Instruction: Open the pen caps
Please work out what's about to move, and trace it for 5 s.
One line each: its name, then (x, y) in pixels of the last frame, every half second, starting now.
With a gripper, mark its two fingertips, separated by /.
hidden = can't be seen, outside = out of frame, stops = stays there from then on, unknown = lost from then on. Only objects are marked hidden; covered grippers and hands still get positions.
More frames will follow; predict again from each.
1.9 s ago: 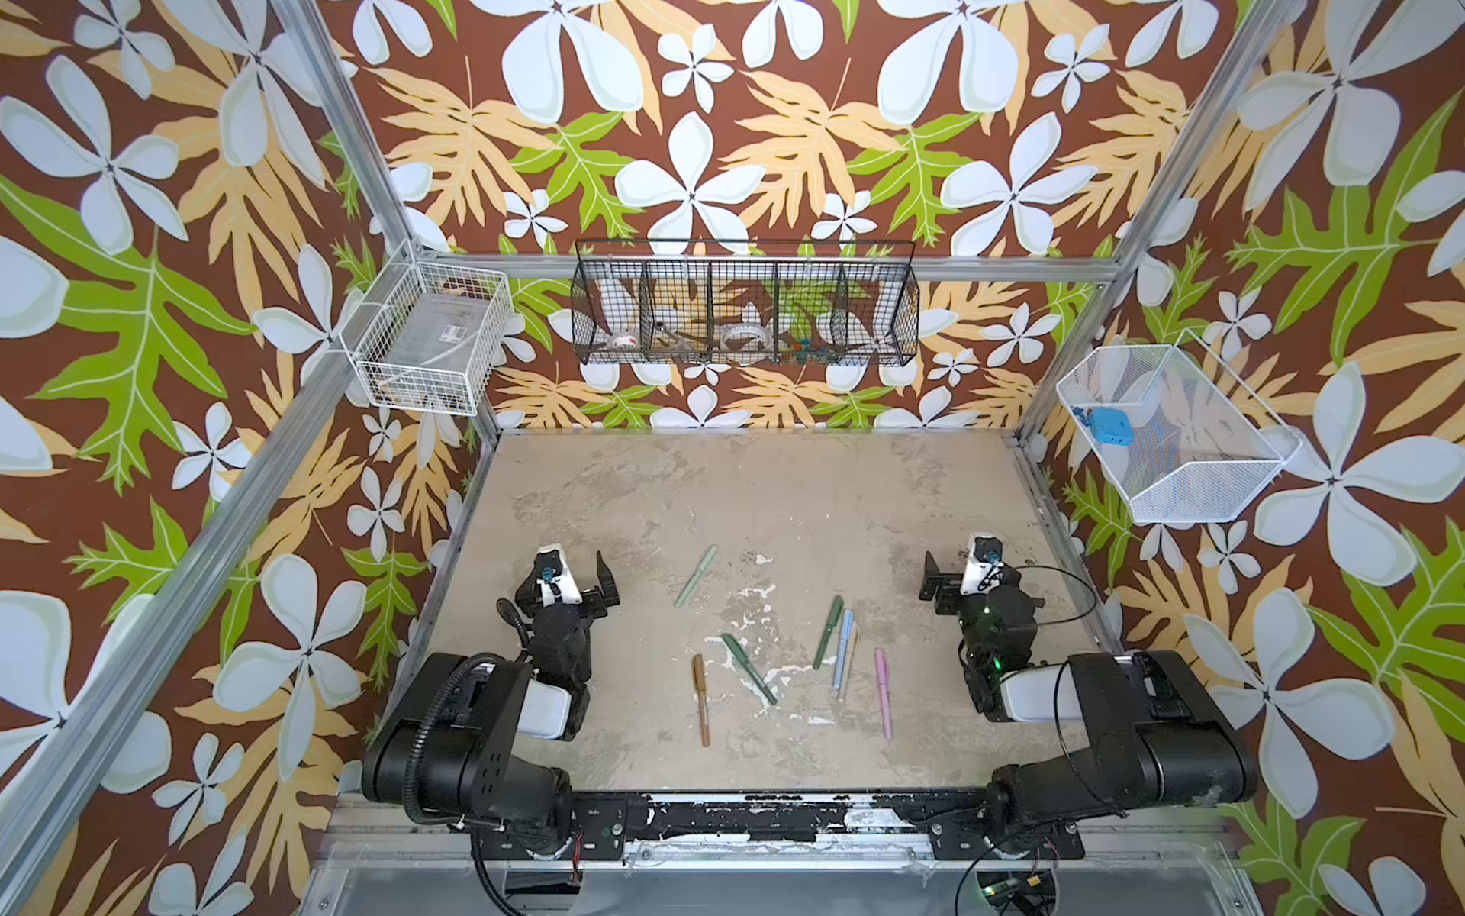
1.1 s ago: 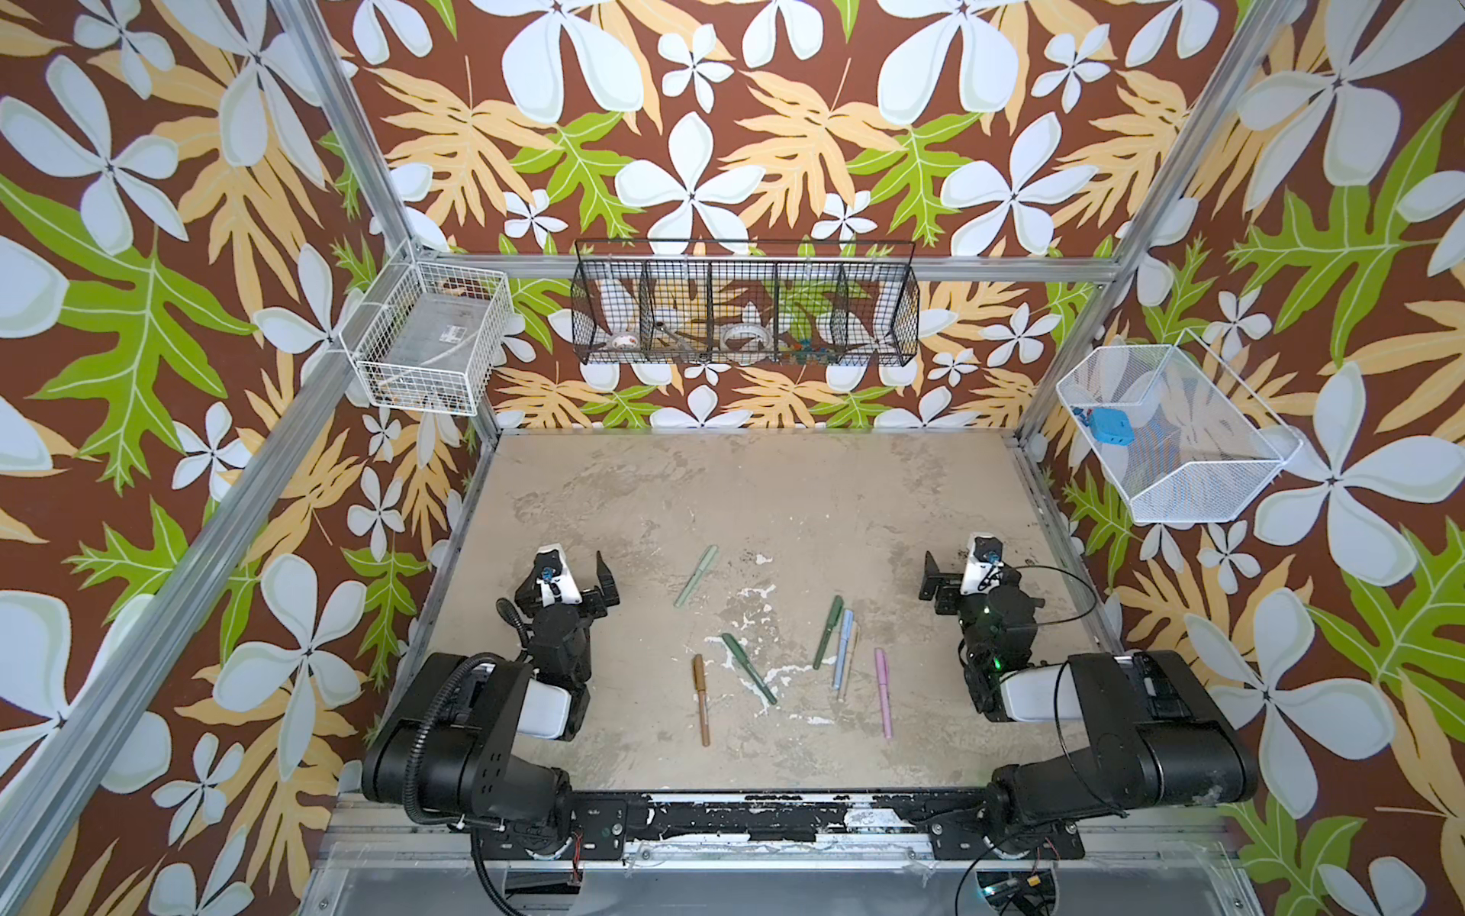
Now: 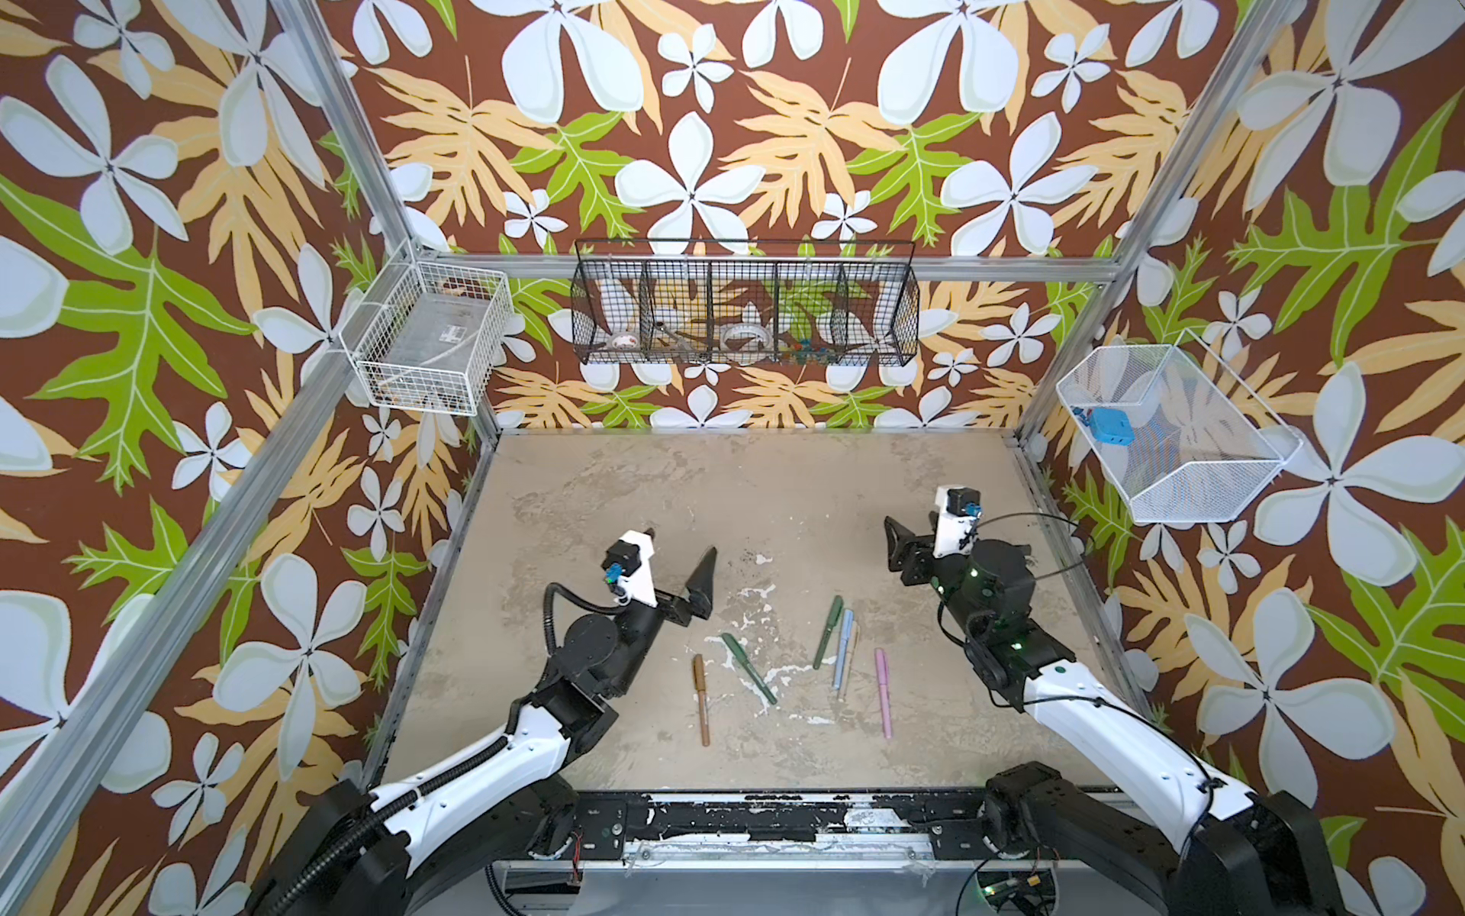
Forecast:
dark green pen: (829, 630) (829, 630) (829, 630) (829, 630) hidden hidden hidden hidden hidden hidden (805, 598)
robot's left gripper: (652, 531)/(711, 549) (708, 558)/(763, 588) (719, 570)/(769, 594) (738, 590)/(782, 611) (743, 602)/(782, 620) (741, 604)/(780, 620) (738, 603)/(777, 617) (739, 604)/(778, 617) (738, 602)/(777, 615) (736, 601)/(776, 614) (731, 604)/(765, 612)
robot's right gripper: (889, 519)/(930, 515) (846, 578)/(885, 576) (821, 605)/(858, 602) (813, 620)/(840, 619) (812, 629)/(838, 628) (813, 631)/(834, 630) (814, 635)/(828, 634) (804, 632)/(813, 631) (799, 643)/(810, 641) (802, 644)/(808, 643) (809, 606)/(812, 605)

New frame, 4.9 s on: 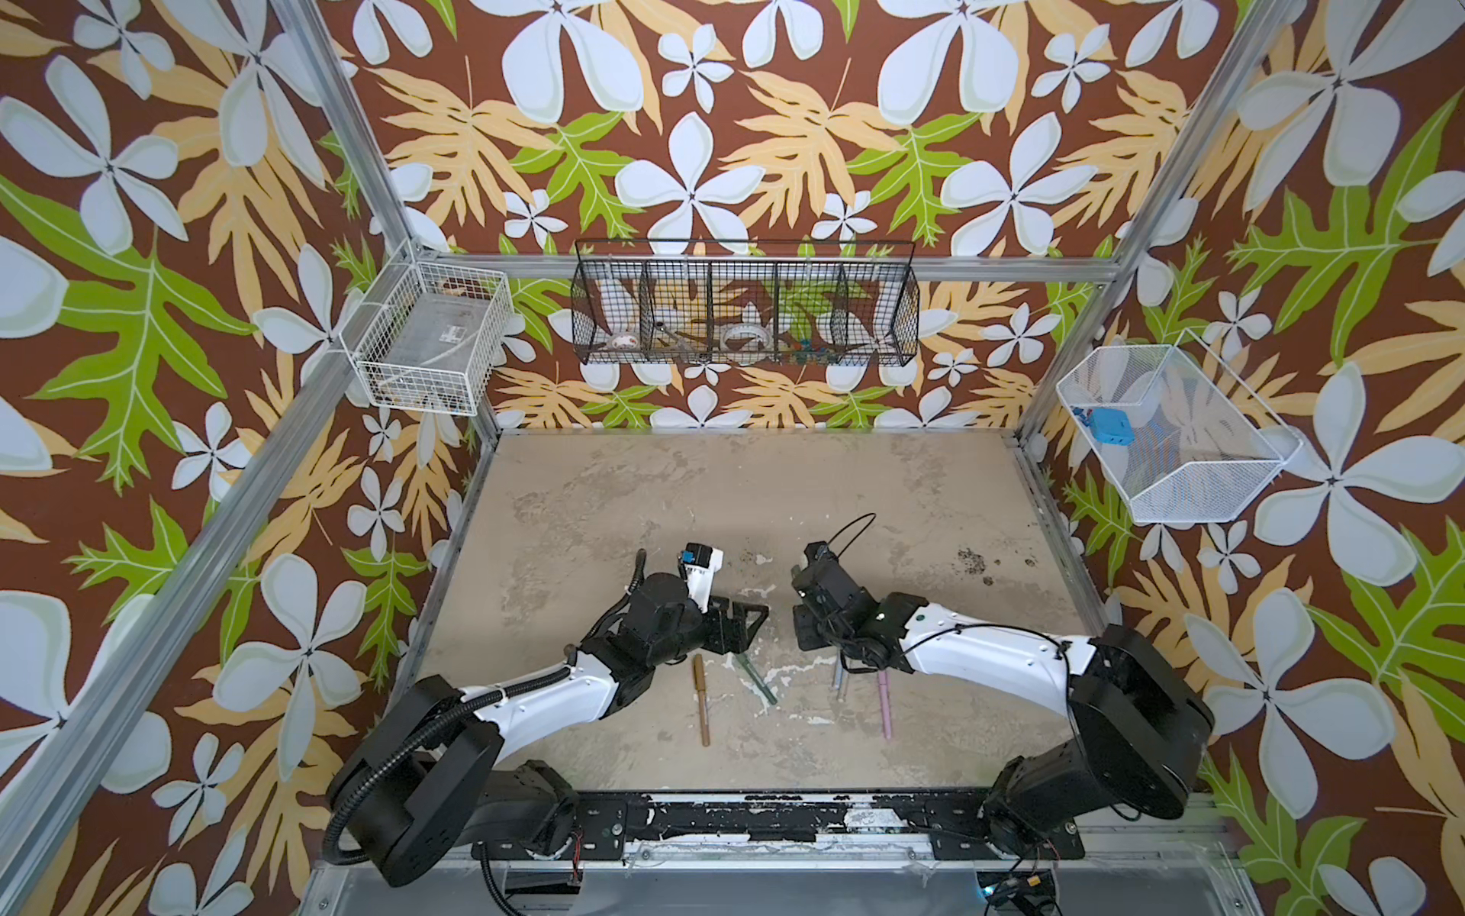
dark green pen: (808, 602) (792, 582) (779, 589) (768, 602) (756, 616) stops
robot's left gripper: (731, 604)/(767, 613) (732, 597)/(758, 607) (742, 601)/(760, 609) (752, 601)/(761, 611) (742, 593)/(753, 602) (742, 594)/(752, 602) (746, 598)/(749, 600) (744, 596)/(747, 599) (749, 603)/(752, 606) stops
robot's right gripper: (807, 615)/(810, 614) (795, 599)/(798, 598) (792, 613)/(794, 611) (778, 624)/(779, 622) (769, 635)/(770, 633) (759, 646)/(760, 644) (760, 640)/(762, 636) (753, 620)/(765, 597) (758, 653)/(764, 631) (755, 645)/(756, 644) (753, 639)/(754, 637)

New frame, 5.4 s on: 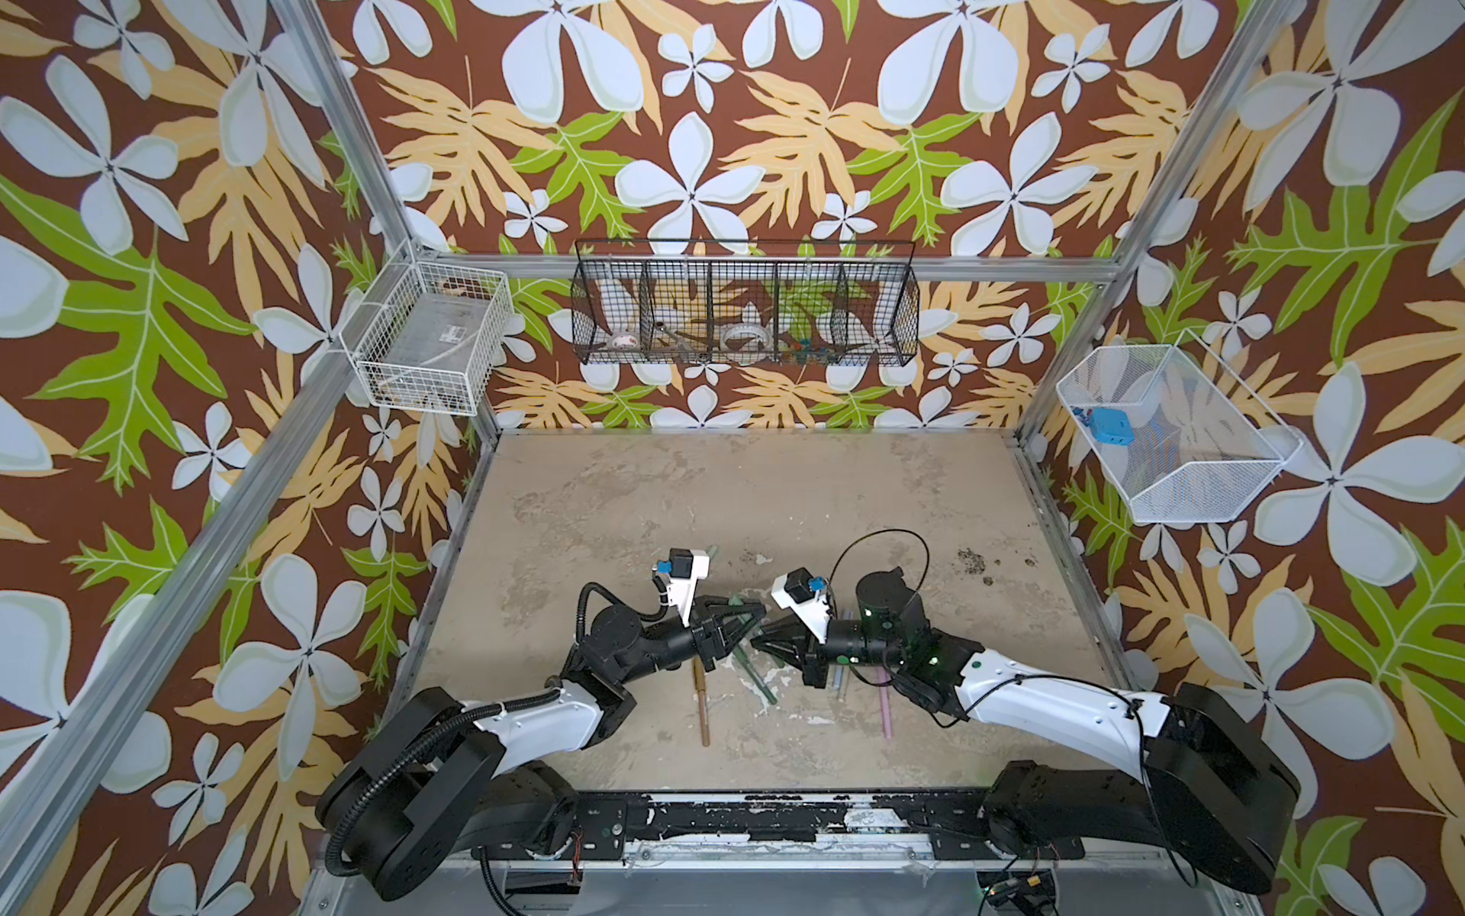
robot's left gripper: (760, 605)/(764, 610) (755, 604)/(758, 607) (748, 603)/(751, 606) (745, 607)/(748, 611) (743, 603)/(746, 606) (743, 605)/(746, 607) (742, 604)/(745, 607) stops

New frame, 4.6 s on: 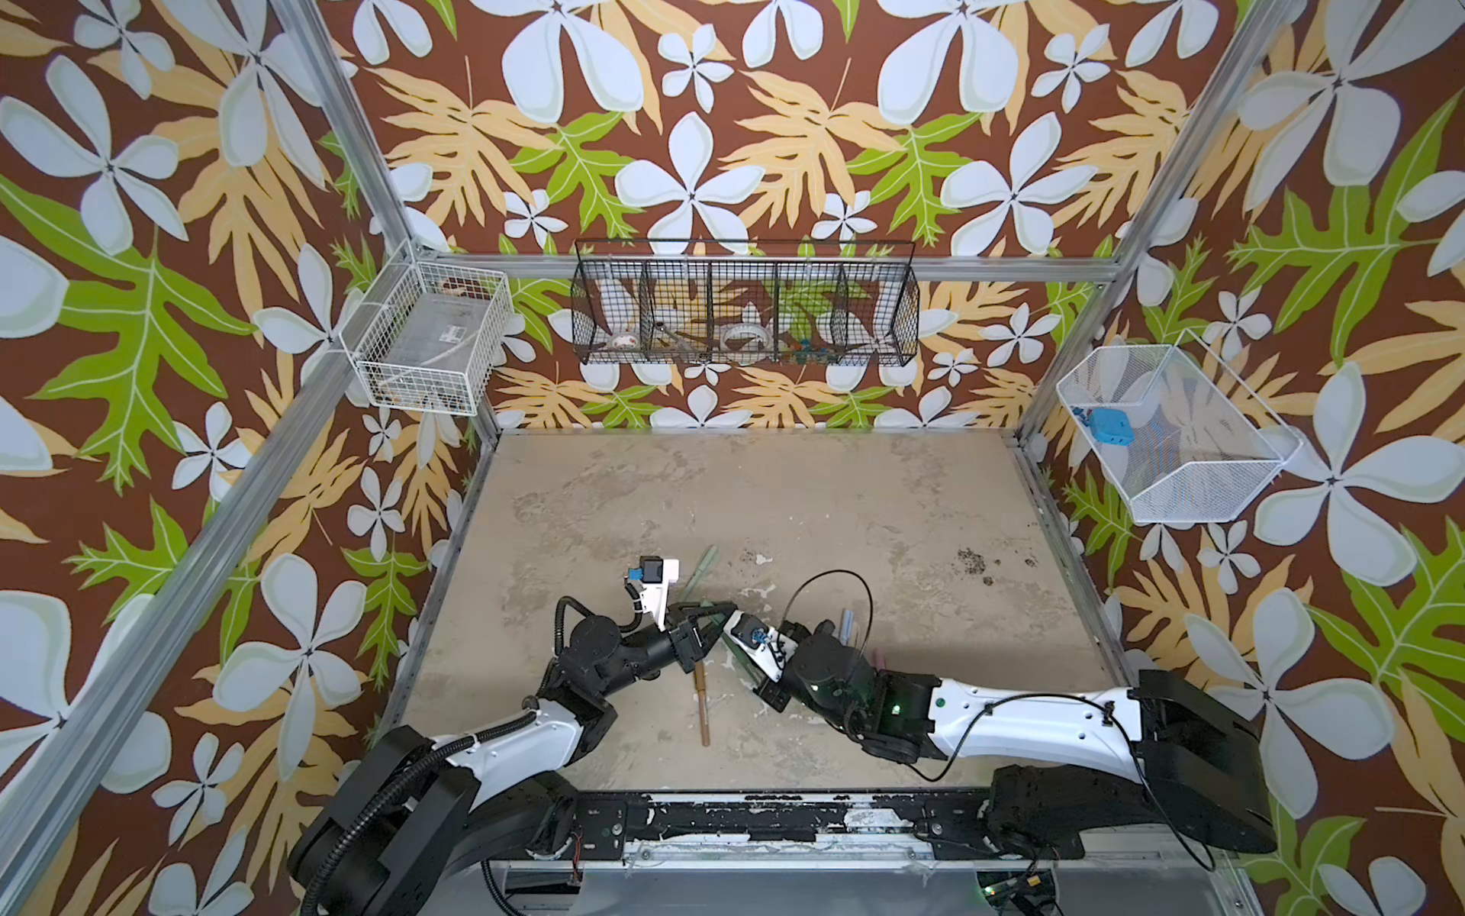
robot's left gripper: (731, 604)/(734, 606) (731, 604)/(734, 607) (726, 604)/(730, 606) (722, 604)/(725, 606) (740, 606)/(743, 609) (748, 598)/(751, 601) (759, 606)/(762, 610) (766, 611)/(768, 614) (761, 607)/(764, 610) (744, 604)/(747, 607) (741, 609)/(744, 612)
robot's right gripper: (739, 642)/(741, 639) (739, 645)/(741, 642) (737, 642)/(739, 639) (730, 644)/(732, 641) (749, 647)/(751, 644) (749, 674)/(763, 640) (750, 650)/(764, 626) (749, 639)/(757, 625) (747, 633)/(749, 629) (736, 633)/(738, 629) (733, 640)/(735, 637)

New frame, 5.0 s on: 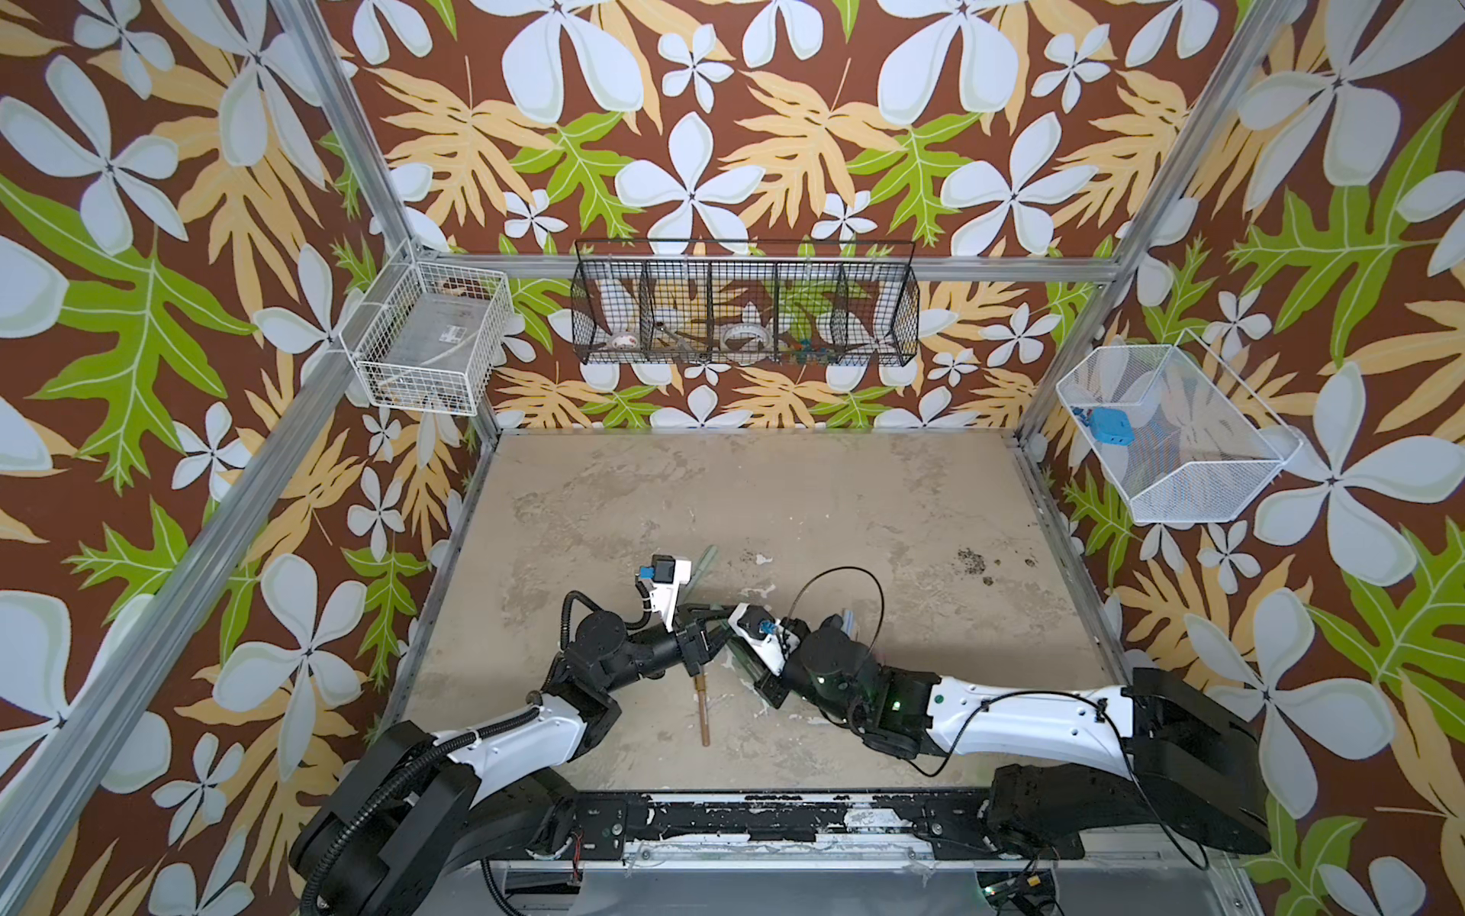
dark green pen: (728, 625) (725, 625) (716, 622) (704, 607) hidden hidden hidden hidden hidden hidden hidden
dark green pen cap: hidden (728, 641) (727, 640) (739, 651) hidden hidden hidden hidden hidden (911, 634) hidden
robot's left gripper: (741, 609)/(744, 612) (741, 610)/(744, 613) (732, 607)/(734, 610) (713, 587)/(716, 589) (692, 569)/(697, 569) (642, 581)/(648, 578) (613, 597)/(619, 594) (613, 601)/(619, 598) (610, 606)/(624, 598) (599, 595)/(630, 578) (657, 570)/(693, 572)
robot's right gripper: (733, 640)/(735, 637) (735, 643)/(737, 639) (730, 637)/(732, 634) (748, 668)/(750, 665) (766, 641)/(769, 638) (857, 578)/(860, 577) (915, 587)/(919, 588) (922, 595)/(925, 596) (911, 594)/(930, 600) (896, 581)/(927, 587) (820, 595)/(844, 585)

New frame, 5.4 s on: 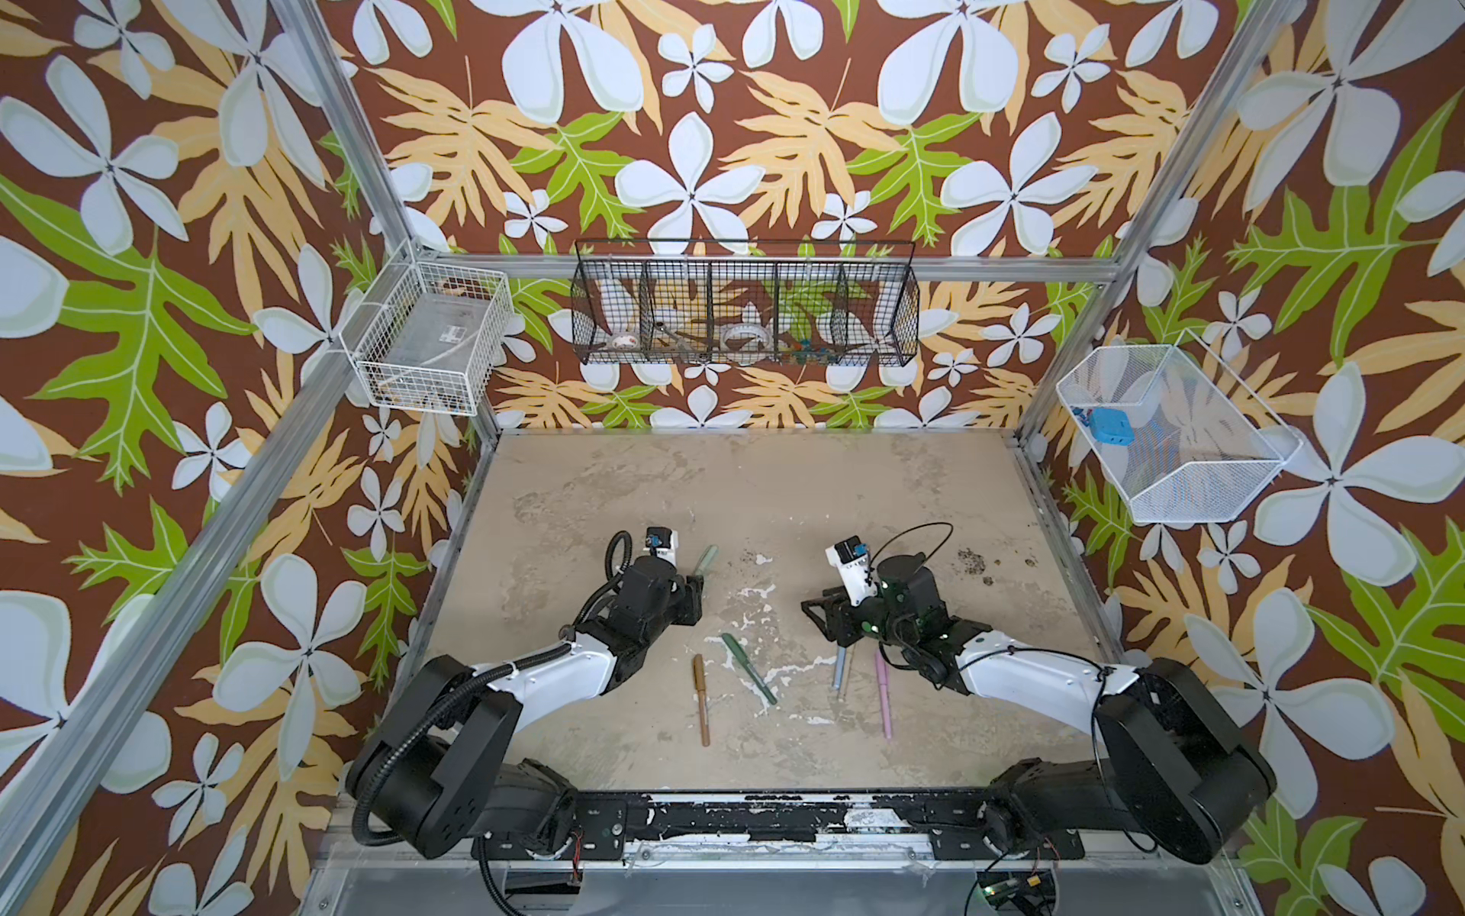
light green pen: (696, 575) (696, 575) (696, 575) (696, 575) hidden (703, 572) (716, 572) (739, 579) (754, 589) stops
robot's left gripper: (672, 579)/(702, 581) (677, 586)/(701, 588) (682, 584)/(702, 585) (684, 587)/(700, 588) (687, 583)/(695, 584) (691, 590)/(696, 591) (713, 591)/(718, 592) (734, 600)/(737, 603) (745, 607)/(748, 611) (756, 616)/(759, 620) (757, 614)/(760, 618)
robot's right gripper: (802, 606)/(823, 596) (792, 618)/(809, 607) (792, 617)/(809, 606) (791, 617)/(809, 607) (792, 616)/(809, 605) (791, 615)/(808, 605) (788, 622)/(799, 610) (770, 644)/(776, 628) (764, 647)/(769, 630) (755, 651)/(759, 638) (747, 644)/(749, 635)

